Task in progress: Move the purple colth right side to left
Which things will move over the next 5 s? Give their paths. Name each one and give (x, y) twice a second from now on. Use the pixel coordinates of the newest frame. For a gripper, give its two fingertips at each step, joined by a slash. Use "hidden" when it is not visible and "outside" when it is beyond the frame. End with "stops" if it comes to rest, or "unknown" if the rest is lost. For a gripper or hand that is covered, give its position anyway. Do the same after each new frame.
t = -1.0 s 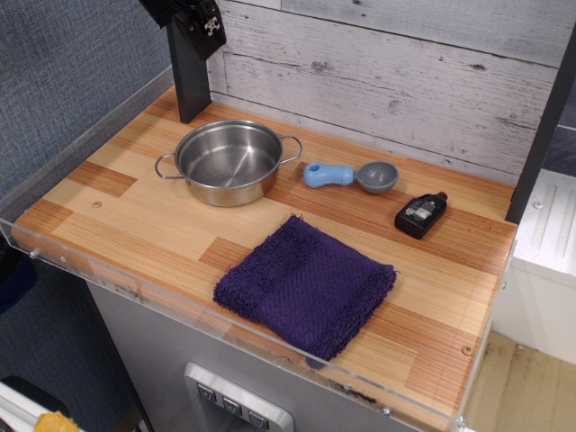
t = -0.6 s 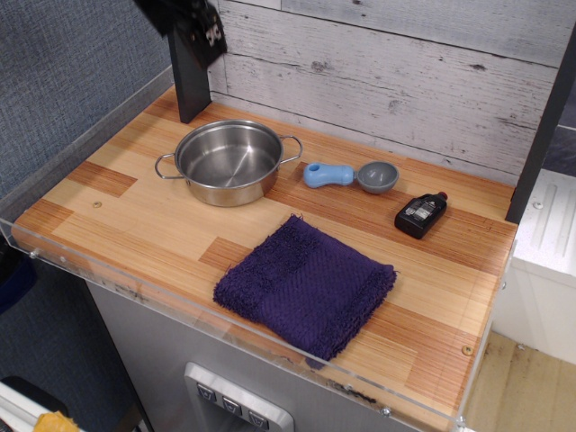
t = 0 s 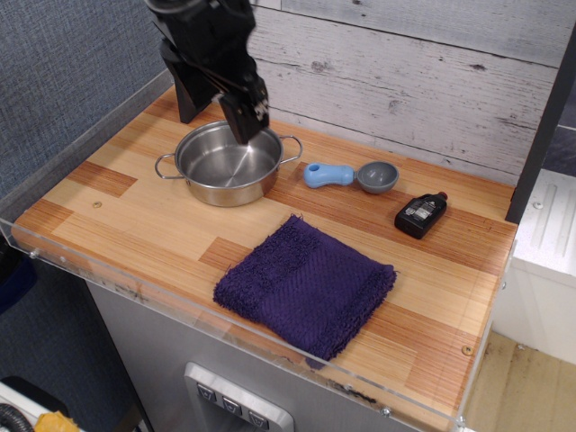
purple cloth: (305, 287) (305, 287) (305, 287) (305, 287) (305, 287) (283, 278) (251, 258) (219, 230) (188, 209) (149, 205) (142, 206)
steel pot with two handles: (229, 162) (229, 162) (229, 162) (229, 162) (229, 162) (228, 162) (228, 161) (222, 139) (222, 131) stops
black robot gripper: (200, 106)/(244, 142) (230, 166)/(274, 212) (253, 241)/(294, 292) (255, 272)/(293, 321) (254, 280)/(293, 327) (234, 271)/(273, 318) (203, 257)/(244, 298) (173, 229)/(216, 263) (144, 211)/(188, 240) (102, 206)/(148, 233) (97, 209)/(144, 234)

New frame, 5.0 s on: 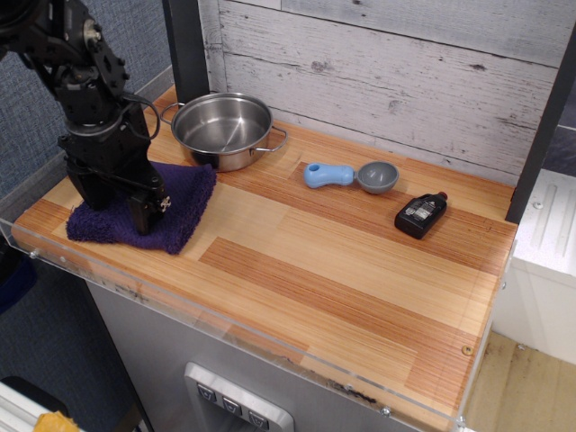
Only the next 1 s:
black robot gripper: (97, 209)/(144, 234) (110, 162)/(162, 189) (95, 107)/(150, 139)

